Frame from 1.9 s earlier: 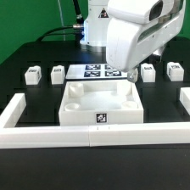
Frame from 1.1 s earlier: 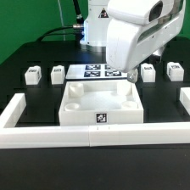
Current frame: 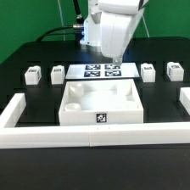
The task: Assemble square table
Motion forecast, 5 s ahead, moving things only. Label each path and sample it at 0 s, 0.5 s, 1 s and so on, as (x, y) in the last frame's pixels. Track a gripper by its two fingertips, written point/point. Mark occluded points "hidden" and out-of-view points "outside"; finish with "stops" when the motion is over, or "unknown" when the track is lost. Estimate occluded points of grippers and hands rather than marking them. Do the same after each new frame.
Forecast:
white square tabletop: (101, 103) (101, 103) (101, 103) (101, 103) (99, 101) (99, 100) (113, 102) (139, 110) (149, 110) (151, 110) (151, 110)
gripper: (119, 62)/(125, 47) (114, 64)/(115, 48) (101, 78)/(101, 68) (94, 93)/(95, 81) (94, 88)/(95, 85) (94, 87)/(94, 86) (108, 87)/(108, 86) (126, 97)/(126, 96) (134, 96)/(134, 95) (137, 96)/(136, 95) (137, 101)/(135, 91)

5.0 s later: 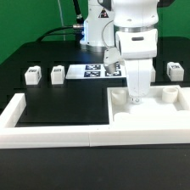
gripper: (137, 101)/(135, 91) (137, 103)/(135, 89) (137, 102)/(135, 89) (151, 82)/(157, 70) (161, 77)/(177, 68) (163, 74)/(188, 69) (166, 73)/outside (167, 69)/outside (167, 70)/outside (167, 71)/outside (167, 72)/(188, 71)

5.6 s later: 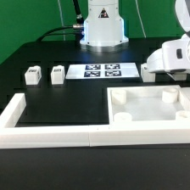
white table leg with tags: (176, 71) (174, 59) (171, 47) (171, 44) (169, 40) (174, 42) (179, 45) (183, 58) (184, 73) (186, 87) (187, 94)
gripper: (173, 72)/(184, 71) (171, 68)/(181, 67) (165, 44)/(177, 42) (168, 41)/(181, 40) (160, 36)/(174, 34) (167, 34)/(182, 32) (170, 36)/(187, 34) (174, 52)/outside (183, 74)/outside (180, 83)/outside (181, 89)/outside

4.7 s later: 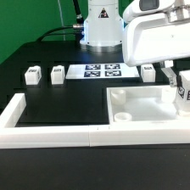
white table leg with tags: (186, 93) (187, 95) (186, 96) (185, 96) (185, 96) (185, 96) (185, 96) (186, 96) (186, 96) (185, 97) (184, 98)
gripper: (180, 86)/outside (181, 88)/outside (175, 88)/outside (171, 89)/outside (170, 88)/outside (161, 86)/outside (176, 91)/outside (181, 91)/outside (180, 91)/outside (178, 91)/outside (177, 91)/(186, 96)

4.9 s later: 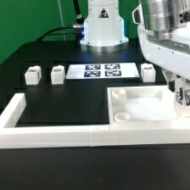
gripper: (177, 91)/(186, 96) (176, 89)/outside (173, 88)/outside (179, 89)/outside (181, 88)/outside (178, 88)/(186, 93) (173, 86)/outside (171, 87)/outside (177, 93)/outside (179, 92)/outside (176, 92)/(186, 96)

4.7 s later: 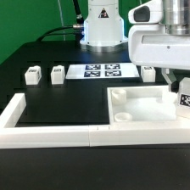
gripper: (178, 92)/outside (177, 90)/(184, 95) (176, 87)/outside (172, 88)/outside (167, 95)/outside (177, 93)/outside (178, 91)/outside (185, 90)/outside (188, 90)/outside outside/(188, 98) outside

